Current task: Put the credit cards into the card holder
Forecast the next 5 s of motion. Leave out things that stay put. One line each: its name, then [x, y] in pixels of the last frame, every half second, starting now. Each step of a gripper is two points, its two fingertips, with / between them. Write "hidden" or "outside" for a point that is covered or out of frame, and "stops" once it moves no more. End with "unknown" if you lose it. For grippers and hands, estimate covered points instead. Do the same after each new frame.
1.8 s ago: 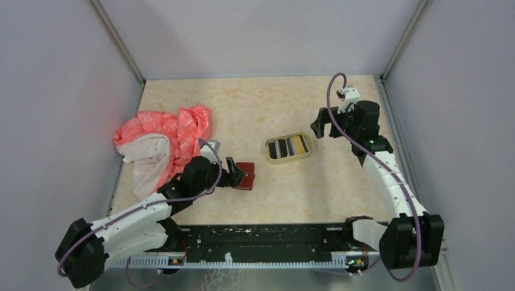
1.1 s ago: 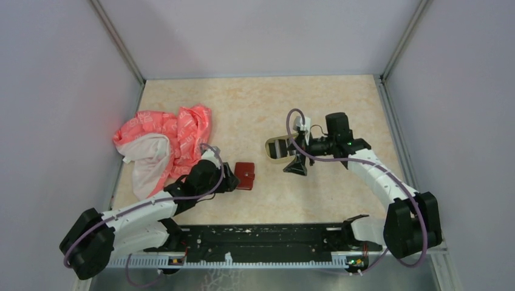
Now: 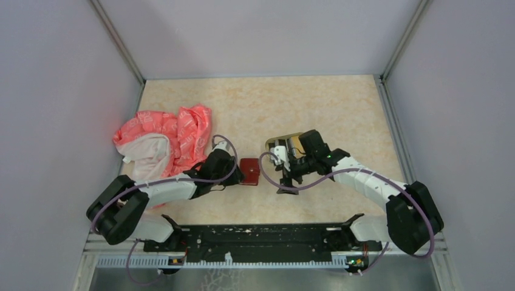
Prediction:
red card holder: [249, 171] [261, 182] [262, 184] [263, 186] [264, 188] stops
robot's left gripper: [239, 178]/[244, 177] [252, 188]/[254, 188] [258, 194]/[260, 193] [257, 195]/[258, 194] [256, 195]/[257, 195] [247, 195]/[260, 191] [248, 195]/[261, 193] [246, 192]/[258, 190] [247, 190]/[252, 190] [244, 191]/[252, 191] [249, 192]/[254, 192]
robot's right gripper: [276, 192]/[275, 171] [269, 185]/[269, 171] [268, 193]/[269, 180] [266, 187]/[266, 182] [269, 182]/[269, 182] [267, 181]/[267, 180] [267, 181]/[267, 180] [269, 179]/[269, 178] [276, 179]/[276, 179] [280, 180]/[282, 169] [269, 187]/[268, 177]

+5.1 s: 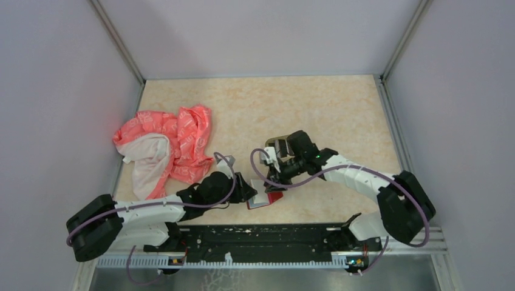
red card holder: [264, 192] [268, 191] [268, 191] [268, 191] [268, 191] [268, 191] [269, 191] [276, 191] stops
robot's left gripper: [250, 191]/[256, 191] [245, 194]/[252, 194] [251, 196]/[257, 194] [253, 195]/[262, 194] [251, 196]/[261, 194] [252, 196]/[262, 194] [255, 193]/[263, 192] [261, 189]/[268, 187] [281, 182]/[288, 181] [282, 179]/[290, 179] [244, 171]/[258, 175]
robot's right gripper: [265, 190]/[264, 185] [273, 188]/[273, 187] [273, 187]/[273, 186] [273, 187]/[273, 186] [273, 187]/[273, 186] [273, 187]/[273, 187] [272, 188]/[273, 187] [274, 183]/[275, 181] [284, 165]/[286, 161] [288, 162]/[291, 158] [289, 169]/[290, 159]

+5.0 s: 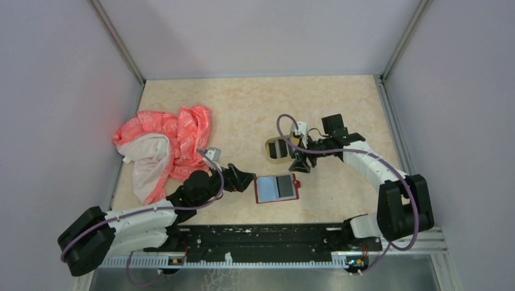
robot's left gripper: [240, 171]/[254, 174] [244, 170]/[255, 172] [274, 144]/[283, 143] [273, 146]/[287, 144] [272, 145]/[289, 141] [274, 147]/[291, 143] [283, 149]/[294, 145] [287, 150]/[296, 147] [290, 149]/[298, 145] [290, 150]/[299, 146] [287, 149]/[294, 145]
robot's right gripper: [289, 169]/[291, 158] [289, 141]/[298, 133] [296, 141]/[300, 139] [303, 139]/[308, 136] stops

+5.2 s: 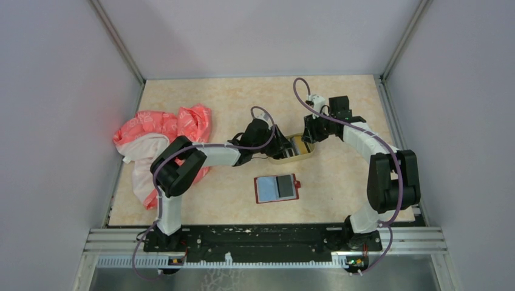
black credit card: hidden [278, 150] [278, 149] [277, 146] [268, 157] [269, 167] [271, 172] [270, 171] [269, 173] stops
robot's left gripper: [286, 149]/[293, 146] [283, 150]/[288, 148] [281, 150]/[281, 150] [278, 147]/[278, 147] [267, 155]/[267, 155] [267, 176]/[267, 176] [271, 176]/[271, 176] [265, 178]/[268, 188] [269, 178]/[269, 178] stops
robot's right gripper: [302, 139]/[308, 136] [302, 139]/[308, 136] [302, 139]/[307, 136] [300, 141]/[306, 138] [291, 155]/[295, 139] [279, 177]/[275, 160] [273, 172]/[273, 169] [272, 168]/[272, 168] [271, 174]/[271, 173] [273, 174]/[272, 168] [271, 174]/[271, 173]

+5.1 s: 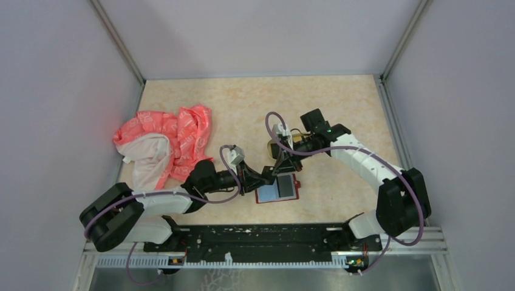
beige oval card tray: [291, 148] [291, 148] [293, 142] [296, 137] stops
black credit card: [269, 175] [280, 157] [288, 146] [286, 153] [286, 173] [285, 184] [283, 186] [282, 188] stops
robot's left gripper: [268, 179]/[268, 181] [260, 166]/[260, 166] [278, 161]/[278, 161] [281, 149]/[281, 149] [238, 151]/[252, 157] [239, 180]/[248, 183] [247, 192]/[255, 192] [253, 186]/[261, 186] [255, 183]/[262, 183] [256, 179]/[263, 180] [256, 178]/[263, 179]
robot's right gripper: [271, 173]/[271, 173] [287, 152]/[287, 152] [293, 143]/[293, 143] [290, 153]/[290, 152] [291, 177]/[291, 177] [289, 181]/[289, 181] [287, 186]/[288, 186] [284, 185]/[284, 185] stops

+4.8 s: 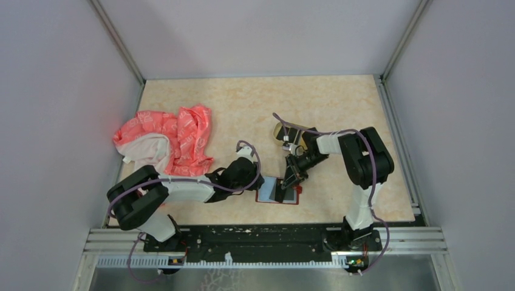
black credit card: [280, 191] [278, 192] [278, 192] [278, 192] [278, 192] hidden hidden hidden hidden [271, 188] [270, 188]
robot's left gripper: [256, 179]/[262, 180] [257, 178]/[263, 179] [258, 179]/[264, 180] [256, 179]/[263, 181] [262, 179]/[268, 180] [288, 191]/[290, 192] [284, 190]/[287, 191] [278, 191]/[282, 191] [277, 192]/[280, 193] [257, 186]/[260, 187] [250, 179]/[255, 180]

